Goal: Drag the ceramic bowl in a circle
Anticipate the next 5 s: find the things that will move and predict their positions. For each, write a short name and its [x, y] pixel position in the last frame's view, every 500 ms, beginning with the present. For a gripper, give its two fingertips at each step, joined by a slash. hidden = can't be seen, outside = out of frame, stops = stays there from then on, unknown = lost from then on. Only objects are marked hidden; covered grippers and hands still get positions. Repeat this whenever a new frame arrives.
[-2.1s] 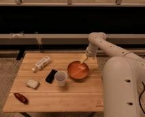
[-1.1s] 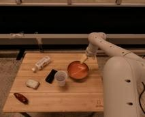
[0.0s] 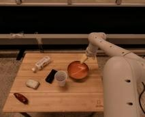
orange ceramic bowl: [78, 70] [78, 70] [79, 70] [79, 69] [79, 67] [82, 66] [85, 65] [83, 67] [80, 70] [78, 71] [79, 66]
robot's right gripper: [81, 63]/[92, 60] [81, 64]/[91, 61] [80, 68]/[89, 64] [82, 67]/[87, 65] [84, 65]/[85, 65] [85, 64]/[86, 64] [91, 61]/[92, 61] [95, 66]/[95, 65] [91, 68]/[92, 67] [84, 67]/[85, 66] [83, 62]/[84, 61]

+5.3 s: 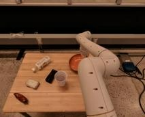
orange ceramic bowl: [79, 64] [86, 65] [88, 69] [82, 73] [73, 73] [68, 67] [70, 63] [76, 64] [79, 68] [76, 72] [76, 73]
robot's right gripper: [85, 59]/[86, 59] [94, 61]/[94, 60] [97, 65]/[98, 65] [91, 68]/[91, 68] [80, 67]/[81, 66] [72, 62]/[73, 61] [76, 58]/[77, 57] [85, 59]/[85, 59] [87, 64]/[89, 63] [80, 69]/[89, 66] [79, 70]/[89, 65]

